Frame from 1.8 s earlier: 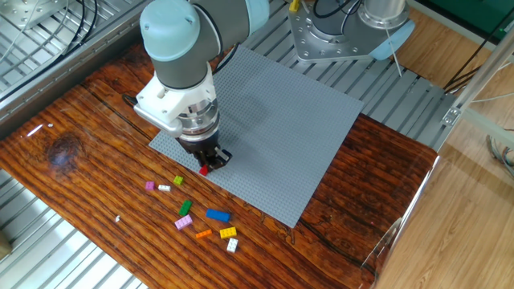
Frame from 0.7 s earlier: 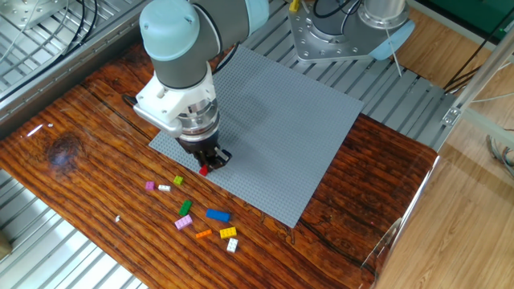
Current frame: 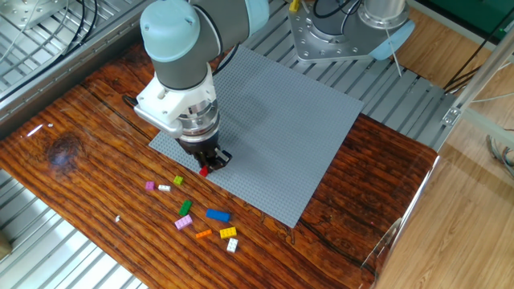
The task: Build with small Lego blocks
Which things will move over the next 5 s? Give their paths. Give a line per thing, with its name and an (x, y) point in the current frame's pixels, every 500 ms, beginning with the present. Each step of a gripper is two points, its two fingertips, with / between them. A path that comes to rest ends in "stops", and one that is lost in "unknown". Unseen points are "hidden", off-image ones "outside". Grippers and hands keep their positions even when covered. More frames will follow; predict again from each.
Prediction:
gripper: (210, 169)/(209, 169) (209, 169)/(209, 169) (209, 169)/(208, 168) (208, 169)/(208, 169) (209, 167)/(209, 166) (222, 172)/(202, 162) (223, 168)/(205, 159) (214, 163)/(213, 163) (211, 167)/(210, 167) stops

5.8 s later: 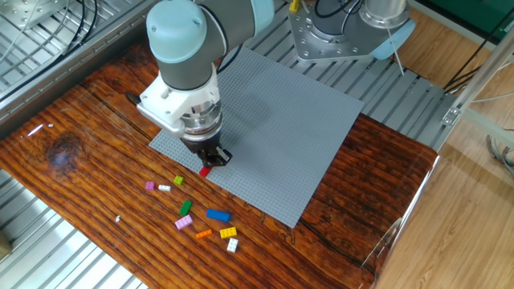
gripper: (210, 166)/(209, 165) (210, 162)/(209, 161) (209, 161)/(208, 161) (197, 178)/(196, 178) (186, 199)/(185, 198) (191, 210)/(178, 204) (190, 220)/(175, 212) (182, 226)/(166, 215) (181, 233)/(166, 221) (184, 235)/(172, 223) (187, 233)/(177, 222)

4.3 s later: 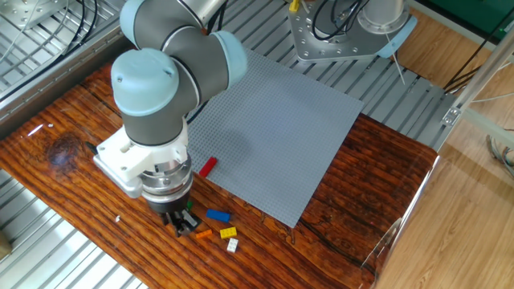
light pink Lego brick: hidden hidden (183, 222) (183, 222) (183, 222) (183, 222) (182, 222) (182, 222) (181, 221) (186, 210) (198, 194)
gripper: (182, 235)/(169, 223) (186, 234)/(175, 223) (189, 231)/(178, 221) (191, 229)/(181, 219) (189, 229)/(179, 219) (188, 228)/(179, 218) (189, 227)/(180, 217) (189, 226)/(181, 218) (188, 226)/(181, 219) (183, 221)/(183, 220) (199, 198)/(199, 198)

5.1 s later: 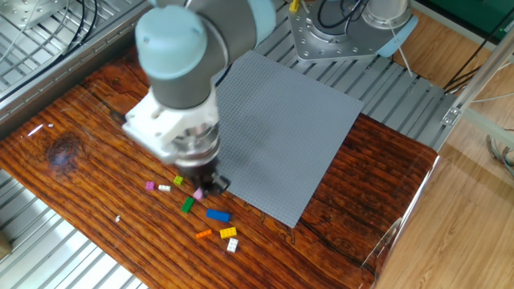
light pink Lego brick: (201, 190) (214, 170) (219, 172) stops
gripper: (203, 193)/(203, 193) (215, 174)/(215, 174) (222, 173)/(221, 173) stops

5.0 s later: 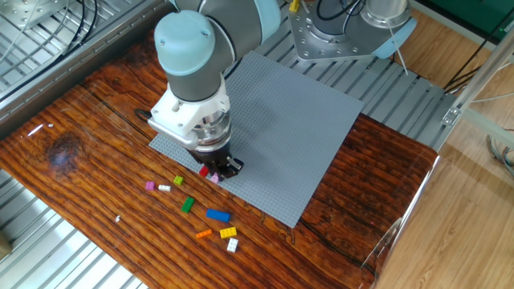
gripper: (220, 175)/(220, 175) (231, 178)/(211, 168) (233, 181)/(211, 170) (227, 180)/(216, 173) (221, 177)/(221, 176) stops

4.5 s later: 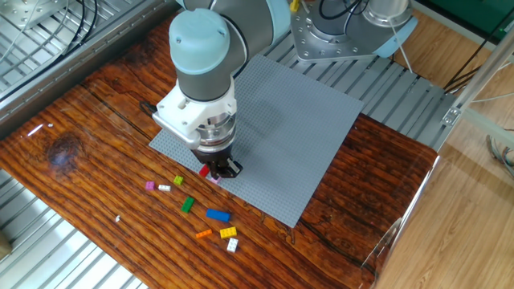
gripper: (218, 176)/(217, 176) (219, 173)/(218, 173) (220, 172)/(220, 172) (223, 170)/(222, 170) (222, 172)/(221, 172) (220, 170)/(219, 170) (216, 169)/(215, 169) (207, 181)/(206, 181) (202, 191)/(201, 191) (200, 201)/(199, 200) (203, 216)/(196, 211)

